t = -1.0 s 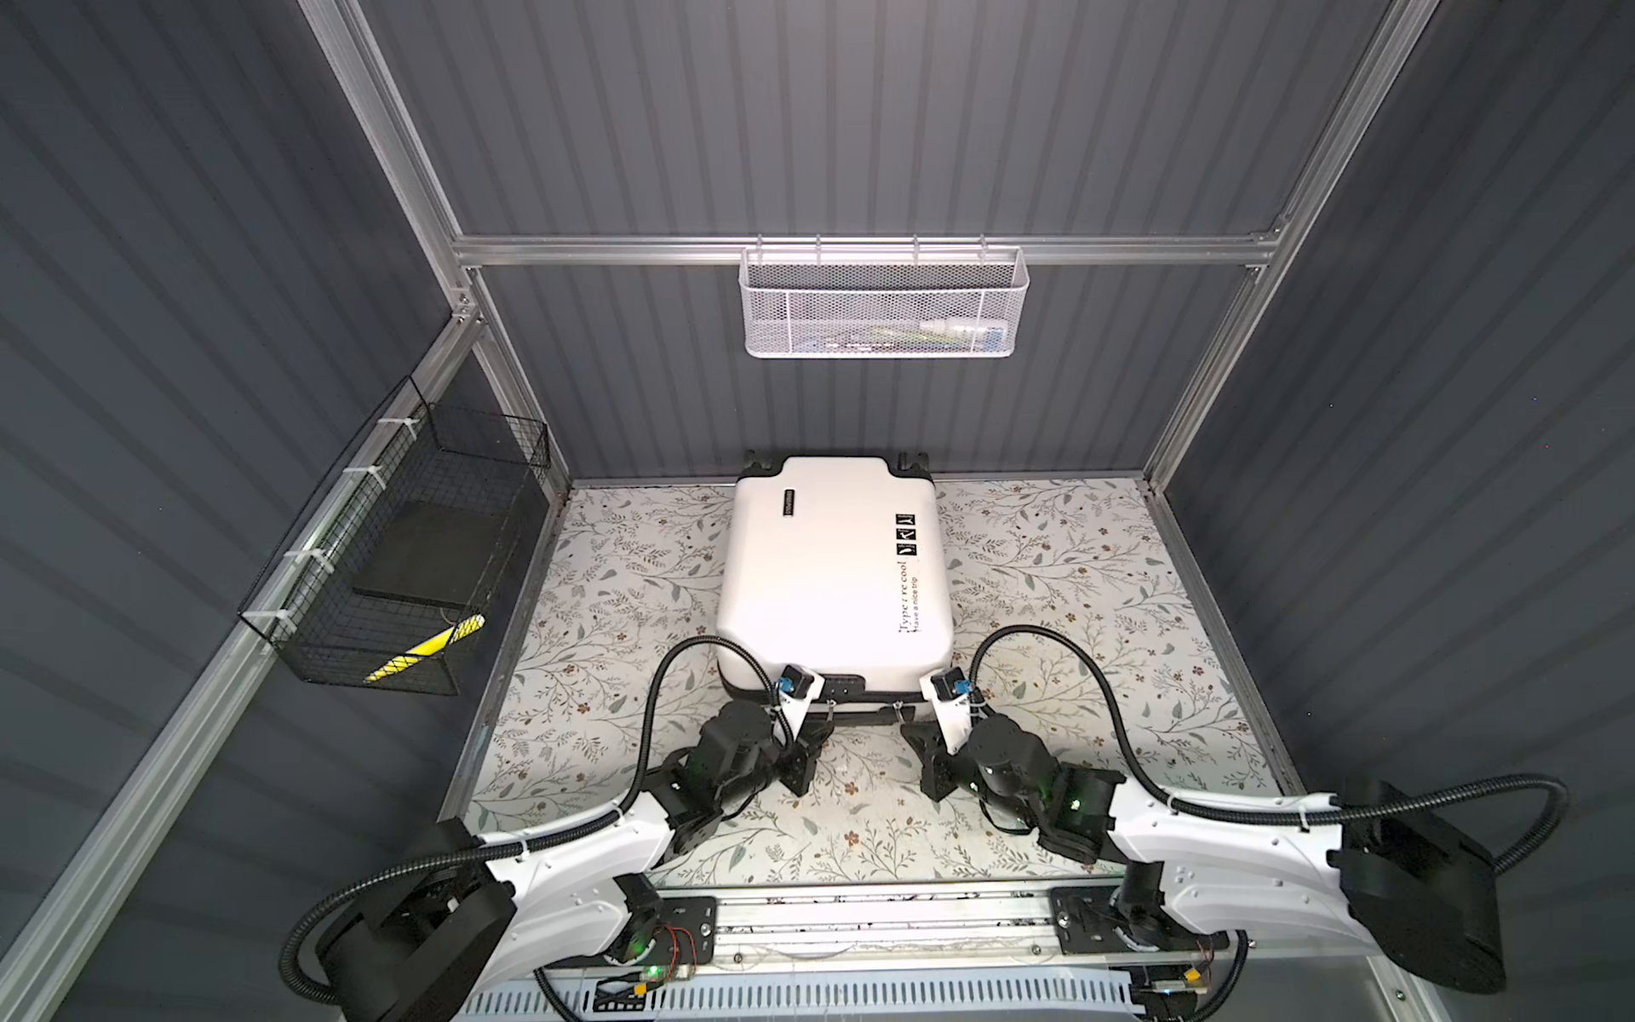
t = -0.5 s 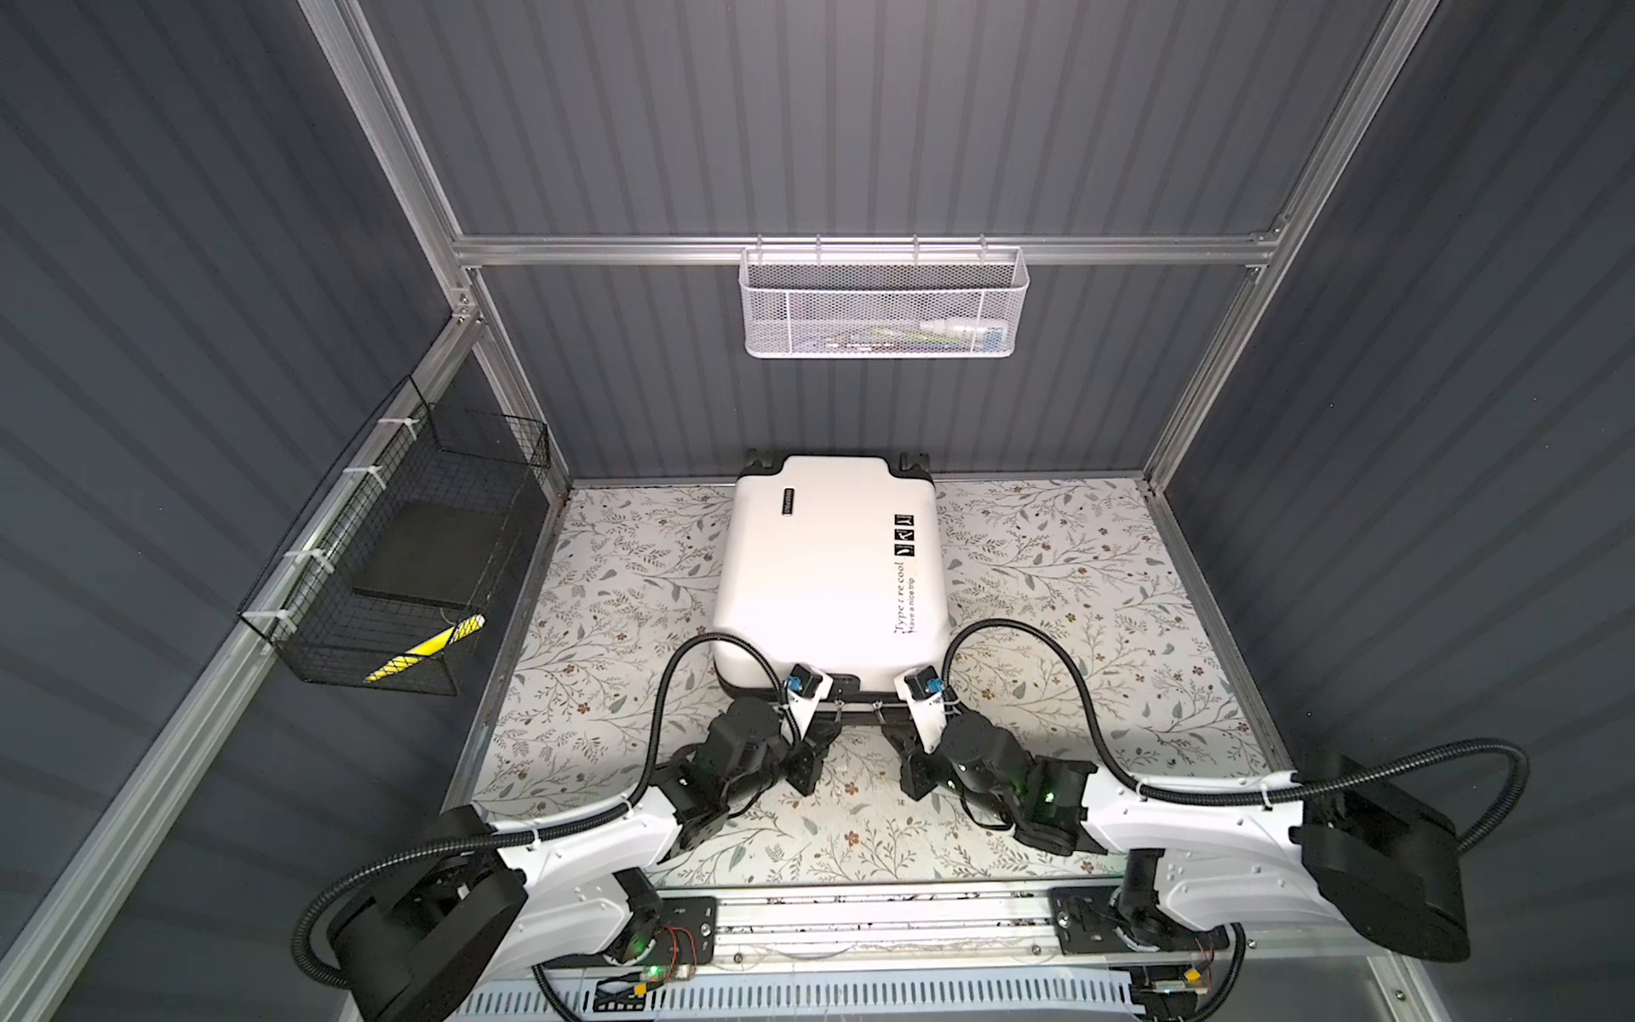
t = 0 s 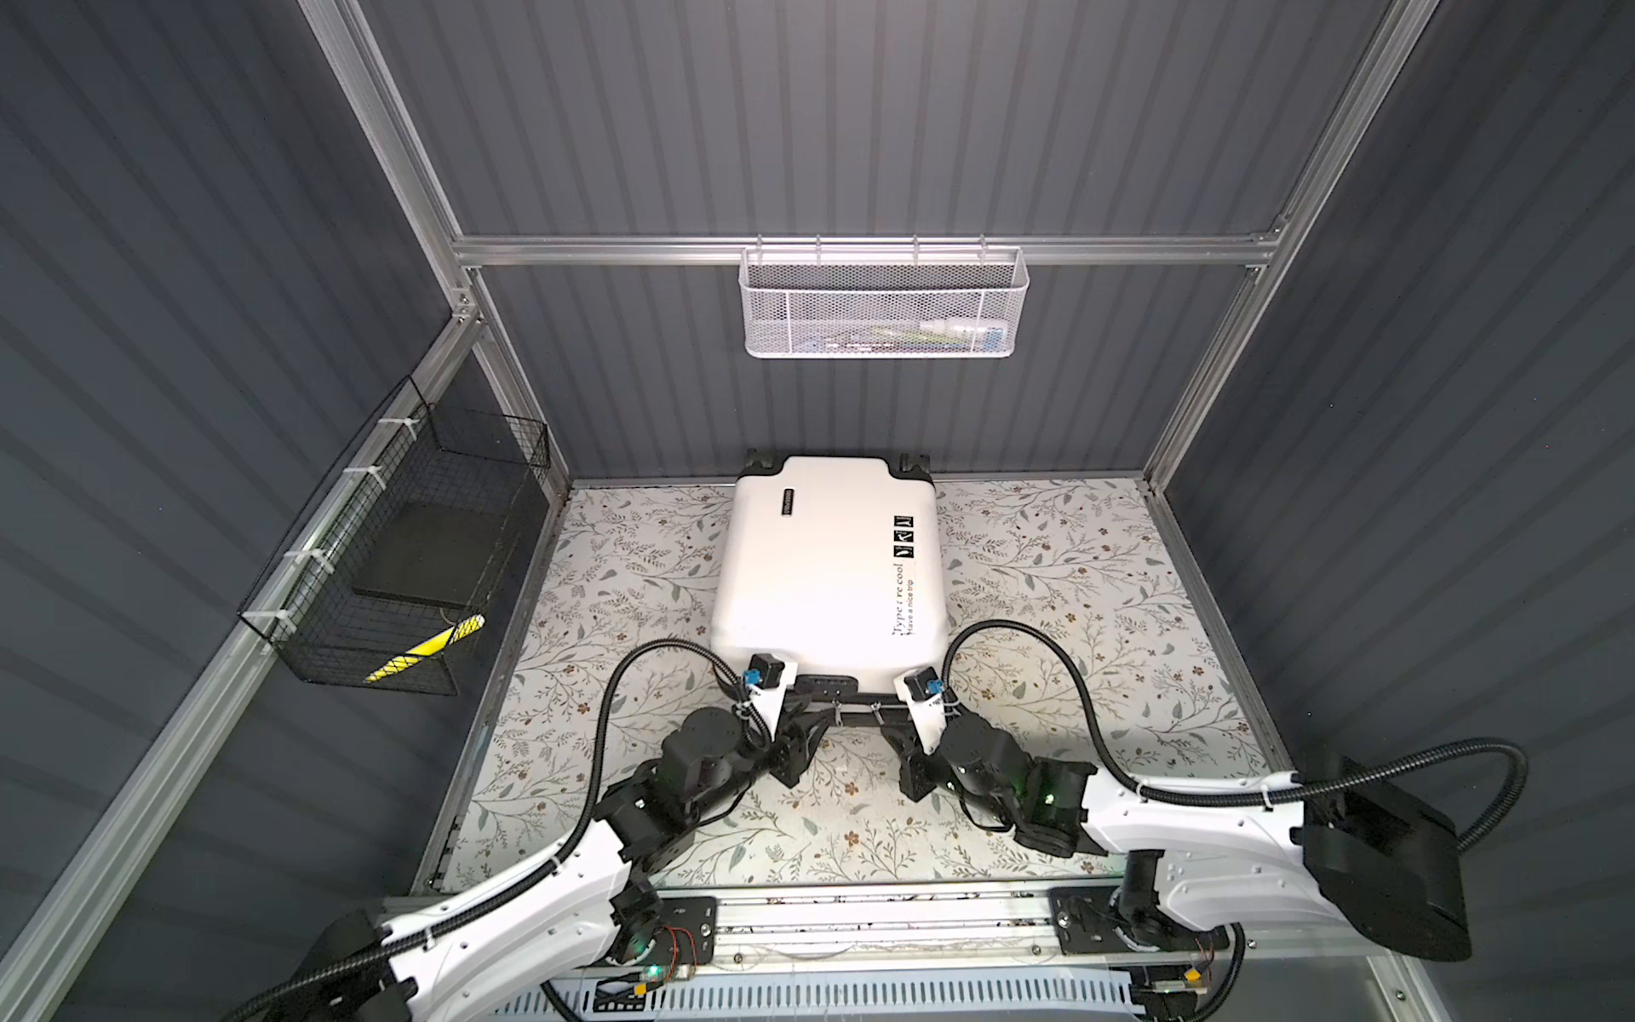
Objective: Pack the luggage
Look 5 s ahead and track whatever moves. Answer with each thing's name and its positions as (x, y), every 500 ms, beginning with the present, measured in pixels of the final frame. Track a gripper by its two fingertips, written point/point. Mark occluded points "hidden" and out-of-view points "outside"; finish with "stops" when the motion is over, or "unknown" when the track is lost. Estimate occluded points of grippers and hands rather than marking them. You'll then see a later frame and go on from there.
white hard-shell suitcase: (830, 585) (830, 585) (831, 585) (833, 585) (841, 590) (853, 593) (868, 591) stops
robot's left gripper: (812, 698)/(834, 712) (743, 611)/(791, 616) (700, 591)/(745, 585) (721, 596)/(760, 592) (728, 592)/(763, 588) (739, 597)/(773, 595) (750, 601)/(783, 600) (750, 606)/(785, 605) (694, 601)/(754, 595) (630, 594)/(698, 590) (642, 639)/(703, 639)
robot's right gripper: (880, 729)/(882, 728) (882, 728)/(884, 727) (885, 728)/(886, 727) (873, 729)/(874, 728) (839, 739)/(840, 738) (821, 752)/(854, 722) (880, 733)/(917, 709) (921, 712)/(962, 695) (1000, 653)/(1057, 658) (1101, 591)/(1164, 630) (1087, 626)/(1154, 645)

